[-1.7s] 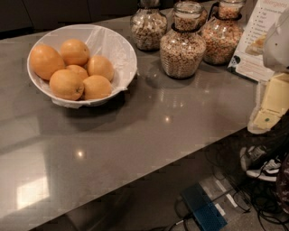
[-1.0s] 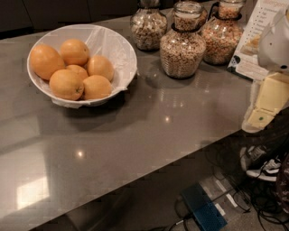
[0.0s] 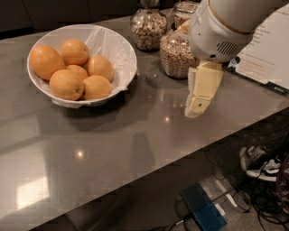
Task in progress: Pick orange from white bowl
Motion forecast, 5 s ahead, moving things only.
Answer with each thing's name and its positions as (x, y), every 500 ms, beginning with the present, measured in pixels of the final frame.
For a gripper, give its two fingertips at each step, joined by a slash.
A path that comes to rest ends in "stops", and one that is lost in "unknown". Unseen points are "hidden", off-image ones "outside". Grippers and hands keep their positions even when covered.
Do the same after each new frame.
robot gripper: (188, 115)/(177, 34) (176, 114)/(167, 36) (159, 113)/(150, 35) (138, 112)/(130, 34) (117, 111)/(110, 33) (102, 106)/(95, 32) (89, 105)/(84, 36) (88, 106)/(84, 36) (87, 105)/(84, 40) (82, 102)/(80, 42) (78, 96)/(75, 42)

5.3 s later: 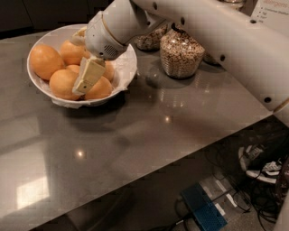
robot gripper: (76, 92)/(72, 41) (72, 90)/(68, 47) (71, 88)/(67, 55) (70, 94)/(63, 59) (68, 95)/(60, 61) (69, 96)/(62, 62) (70, 96)/(63, 62) (69, 97)/(64, 65) (69, 97)/(65, 67) (69, 96)/(64, 66) (71, 92)/(65, 64)

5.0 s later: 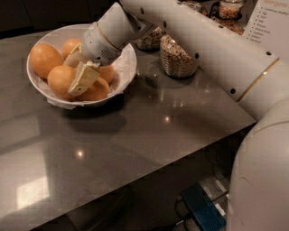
robot gripper: (71, 92)/(65, 64) (81, 70)/(78, 56) (90, 56)/(87, 51) (96, 54)/(92, 46) (96, 55)/(91, 47) (98, 76)/(93, 22) (97, 84)/(92, 14) (84, 84)/(80, 26) (75, 84)/(73, 38) (69, 85)/(67, 51) (65, 93)/(65, 56)

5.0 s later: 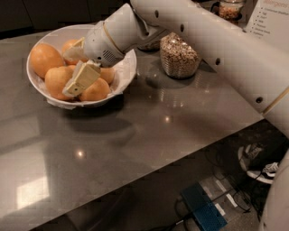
orange: (62, 83) (62, 83) (61, 83) (59, 83) (58, 83) (56, 83) (56, 83) (68, 76) (96, 69) (109, 74) (113, 75)
robot gripper: (65, 93)/(65, 56) (63, 94)/(63, 58) (62, 95)/(62, 61) (61, 95)/(61, 63) (59, 94)/(61, 65) (58, 92)/(61, 66) (58, 92)/(61, 66) (68, 83)/(68, 58) (89, 74)/(88, 49) (104, 59)/(103, 49) (111, 53)/(109, 47)

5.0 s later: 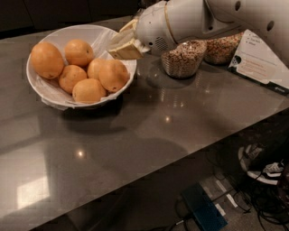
robot gripper: (111, 53)/(109, 47) (109, 55)/(109, 46) (106, 63)/(109, 42) (108, 74)/(116, 26) (110, 74)/(121, 24) (112, 67)/(119, 37) (114, 73)/(121, 41) (113, 79)/(121, 44) (111, 82)/(119, 47) (110, 84)/(118, 50) (107, 87)/(116, 54)

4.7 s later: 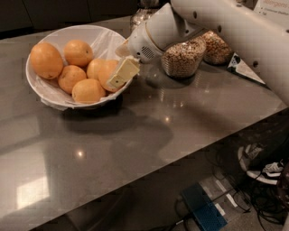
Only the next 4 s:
orange: (113, 75) (113, 75) (113, 75) (113, 75) (113, 75) (113, 75) (113, 71) (111, 67) (108, 65)
robot gripper: (109, 85)/(117, 52) (107, 88)/(116, 55) (106, 89)/(115, 57) (105, 89)/(114, 59) (104, 88)/(114, 60) (105, 89)/(114, 60) (105, 86)/(114, 55) (104, 83)/(112, 52) (102, 81)/(109, 49)

